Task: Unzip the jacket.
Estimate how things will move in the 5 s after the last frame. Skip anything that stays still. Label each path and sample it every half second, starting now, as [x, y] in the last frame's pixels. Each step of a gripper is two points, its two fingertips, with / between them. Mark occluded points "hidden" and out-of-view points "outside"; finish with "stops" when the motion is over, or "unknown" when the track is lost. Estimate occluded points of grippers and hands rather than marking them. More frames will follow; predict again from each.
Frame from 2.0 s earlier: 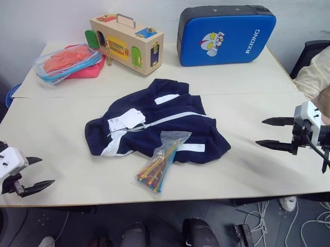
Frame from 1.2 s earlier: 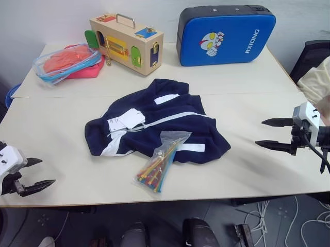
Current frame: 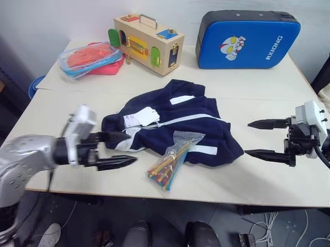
navy and white zip jacket: [172, 125] [178, 126] [177, 125] [175, 125] [178, 125] [171, 124] [169, 124] [168, 124] [168, 126] [166, 135] [165, 143]
clear bag of colourful sticks: [172, 162] [176, 162] [178, 163] [145, 130] [54, 130] [30, 138] [31, 140] stops
white paper tags on zipper pull: [142, 117] [147, 117] [147, 116] [144, 116] [147, 116] [142, 116] [141, 116] [140, 116] [140, 119] [139, 127] [138, 134]
left gripper: [131, 136]/[138, 158] [174, 148]/[185, 161] [178, 161]/[182, 166] [150, 130]/[151, 133] [62, 128]/[63, 137] [42, 137]/[28, 153] [63, 131]/[48, 152] [112, 130]/[110, 156] [129, 136]/[131, 158] [119, 151]/[120, 164] [109, 166]/[109, 171]
right gripper: [247, 125]/[244, 151] [230, 123]/[225, 157] [235, 129]/[230, 160] [230, 124]/[225, 157] [211, 121]/[209, 153] [203, 120]/[202, 151] [207, 126]/[205, 154] [213, 134]/[210, 160] [216, 145]/[214, 166] [218, 165]/[217, 178] [221, 185]/[221, 190]

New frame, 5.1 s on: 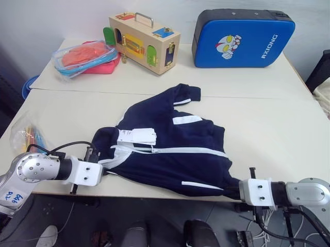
navy and white zip jacket: [165, 145] [166, 149] [167, 150] [168, 150] [170, 150] [171, 150] [172, 151] [172, 151] [172, 151] [171, 151] [169, 150]
clear bag of colourful sticks: [29, 141] [29, 141] [30, 140] [32, 139] [34, 138] [35, 137] [37, 136] [37, 135] [37, 135] [35, 137] [33, 138]
white paper tags on zipper pull: [138, 136] [137, 135] [138, 135] [140, 134] [149, 126] [179, 135] [195, 148] [195, 150] [198, 150] [198, 148] [195, 150]
left gripper: [107, 169]/[107, 172] [103, 159]/[103, 181] [102, 130]/[105, 156] [133, 122]/[134, 140] [147, 123]/[147, 130] [178, 129]/[179, 131] [196, 140]/[191, 148] [177, 139]/[172, 153] [144, 130]/[145, 149] [140, 124]/[144, 144] [141, 124]/[144, 143]
right gripper: [222, 189]/[222, 193] [227, 170]/[229, 198] [217, 129]/[216, 164] [201, 125]/[199, 156] [205, 125]/[200, 156] [215, 133]/[209, 161] [223, 141]/[215, 169] [216, 144]/[206, 172] [201, 145]/[190, 171] [205, 143]/[200, 168] [201, 144]/[200, 169]

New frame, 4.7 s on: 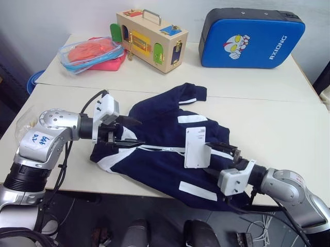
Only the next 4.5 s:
navy and white zip jacket: [170, 151] [168, 150] stops
clear bag of colourful sticks: [35, 137] [32, 139] [32, 139] [32, 139] [33, 142] [35, 144] [32, 147] [31, 151] [31, 149] [31, 146]
white paper tags on zipper pull: [197, 148] [194, 151] [196, 148] [197, 145] [198, 143] [203, 142] [225, 140] [270, 136] [268, 137] [256, 139]
left gripper: [142, 123]/[145, 143] [140, 125]/[143, 144] [142, 130]/[144, 148] [143, 135]/[144, 151] [143, 138]/[144, 152] [140, 138]/[142, 151] [138, 139]/[140, 152] [136, 139]/[138, 153] [125, 132]/[129, 149] [113, 123]/[118, 143]
right gripper: [205, 144]/[202, 168] [198, 144]/[199, 169] [194, 146]/[196, 160] [190, 148]/[192, 151] [191, 146]/[193, 148] [195, 145]/[197, 147] [217, 143]/[219, 145] [260, 137]/[261, 139] [267, 133]/[267, 141] [265, 130]/[264, 146]

